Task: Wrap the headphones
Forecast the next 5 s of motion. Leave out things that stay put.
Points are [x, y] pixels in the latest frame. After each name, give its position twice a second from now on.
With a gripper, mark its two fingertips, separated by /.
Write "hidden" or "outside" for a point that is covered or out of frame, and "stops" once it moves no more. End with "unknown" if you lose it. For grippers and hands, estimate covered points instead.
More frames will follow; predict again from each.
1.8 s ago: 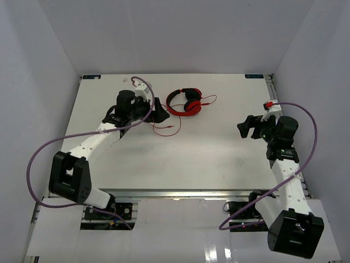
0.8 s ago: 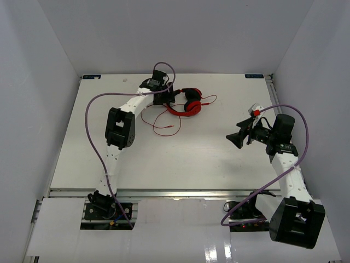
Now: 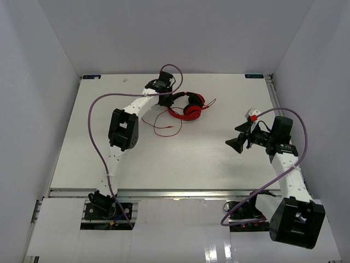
red and black wired headphones: [186, 106] [174, 106] [170, 101] [170, 99] [170, 99] [174, 82] [175, 66] [169, 58] [159, 59] [157, 60] [161, 63]
robot's left gripper: [167, 105]/[169, 105] [147, 101]/[149, 101] [150, 105]/[153, 105] [146, 99]/[148, 98] [147, 100]/[149, 99] [157, 84]/[159, 83] [162, 76]/[163, 75] [156, 75]/[157, 73] [145, 80]/[145, 78] [147, 85]/[147, 82] [142, 81]/[143, 79]
robot's right gripper: [225, 141]/[234, 128] [224, 134]/[233, 118] [198, 131]/[200, 113] [207, 116]/[217, 100] [196, 137]/[198, 118] [191, 141]/[192, 124] [183, 131]/[183, 116] [182, 113]/[182, 113] [194, 98]/[194, 98] [179, 114]/[179, 114] [193, 110]/[193, 110]

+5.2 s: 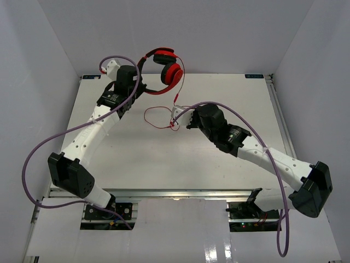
red and black wired headphones: [162, 70] [165, 79] [172, 115] [176, 127] [169, 125] [160, 117] [160, 113] [167, 132] [170, 137] [174, 141] [178, 145]
robot's left gripper: [140, 86]/[141, 84] [142, 91]/[144, 90] [153, 112]/[155, 112] [159, 114]/[161, 115] [150, 113]/[152, 114] [137, 109]/[139, 109] [135, 104]/[138, 105] [148, 116]/[150, 117] [153, 119]/[155, 120] [158, 122]/[159, 123] [165, 125]/[166, 127]
robot's right gripper: [198, 107]/[198, 107] [198, 108]/[198, 108] [204, 89]/[204, 88] [209, 85]/[209, 85] [201, 89]/[201, 88] [203, 99]/[204, 98] [210, 88]/[211, 88] [206, 81]/[206, 81] [216, 74]/[216, 74] [212, 72]/[212, 72] [204, 76]/[204, 75]

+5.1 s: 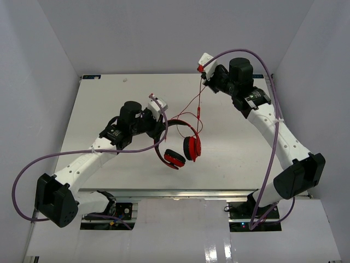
red and black wired headphones: [179, 145] [180, 146] [182, 135] [185, 117] [186, 96] [184, 85] [181, 75] [164, 64] [167, 84] [180, 118] [184, 134]
robot's left gripper: [165, 126]/[167, 127] [167, 126]/[169, 128] [164, 117]/[166, 119] [167, 108]/[168, 108] [166, 94]/[168, 94] [163, 88]/[165, 87] [163, 84]/[165, 83] [145, 77]/[146, 75] [141, 91]/[143, 90] [159, 115]/[161, 115] [166, 122]/[168, 123]
robot's right gripper: [203, 76]/[203, 76] [202, 88]/[203, 88] [208, 100]/[208, 100] [194, 108]/[194, 108] [186, 109]/[186, 109] [183, 110]/[183, 109] [176, 119]/[175, 114] [169, 148]/[169, 146] [178, 130]/[179, 130] [199, 108]/[199, 107] [210, 102]/[212, 98]

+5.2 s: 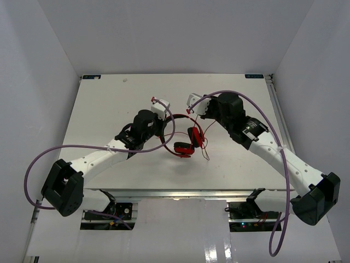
red and black wired headphones: [184, 137] [184, 147] [188, 153] [191, 156] [193, 160] [194, 167] [192, 167] [195, 157] [202, 122] [207, 89] [203, 78]
robot's left gripper: [165, 122]/[167, 123] [168, 129]/[170, 130] [176, 137]/[178, 139] [181, 136]/[182, 137] [185, 142]/[186, 143] [185, 150]/[186, 151] [183, 147]/[185, 149] [185, 139]/[186, 141] [188, 101]/[190, 102] [185, 77]/[187, 77] [180, 75]/[182, 75]
robot's right gripper: [210, 102]/[212, 96] [212, 102]/[215, 96] [218, 98]/[219, 97] [214, 109]/[214, 109] [209, 96]/[209, 96] [222, 93]/[222, 93] [231, 98]/[231, 98] [227, 109]/[228, 109] [206, 114]/[206, 114] [180, 115]/[180, 107] [174, 115]/[177, 106]

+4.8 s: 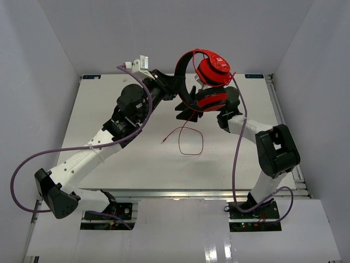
red and black wired headphones: [205, 80] [200, 76] [193, 75] [188, 72] [178, 57] [151, 28] [138, 49] [132, 38] [124, 42] stops
robot's left gripper: [182, 76]/[184, 76] [177, 75]/[179, 74] [168, 74]/[170, 74] [168, 74]/[169, 73] [157, 66]/[159, 65] [127, 44]/[129, 42] [113, 64]/[115, 62] [110, 51]/[112, 49] [104, 56]/[105, 54] [110, 56]/[111, 54] [109, 55]/[110, 53]
robot's right gripper: [176, 116]/[175, 108] [185, 108]/[196, 101] [187, 147]/[186, 130] [170, 143]/[171, 127] [170, 168]/[167, 156] [177, 178]/[174, 172] [184, 165]/[183, 158] [178, 166]/[176, 160] [176, 162]/[171, 151] [177, 158]/[173, 143] [177, 154]/[176, 141]

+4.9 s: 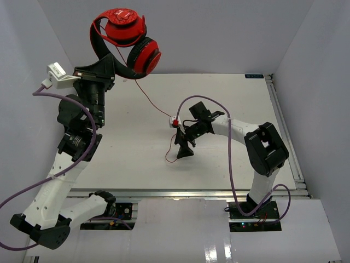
red and black wired headphones: [126, 42] [123, 44] [124, 44] [130, 44] [131, 44] [128, 44] [131, 48] [141, 58] [164, 100] [159, 134] [161, 144]
robot's left gripper: [109, 55]/[110, 53] [107, 56]/[108, 54] [111, 57]/[112, 55] [118, 56]/[119, 54] [119, 55]/[120, 54] [117, 55]/[118, 54] [115, 60]/[116, 58] [117, 68]/[118, 67] [140, 100]/[142, 99] [133, 141]/[136, 141] [139, 139]/[141, 139]
robot's right gripper: [177, 157]/[175, 144] [180, 154]/[177, 141] [178, 150]/[177, 139] [166, 132]/[168, 124] [151, 123]/[158, 114] [148, 136]/[154, 125] [165, 135]/[165, 134] [181, 137]/[181, 136] [204, 90]/[204, 90] [231, 81]/[232, 81] [228, 89]/[228, 89]

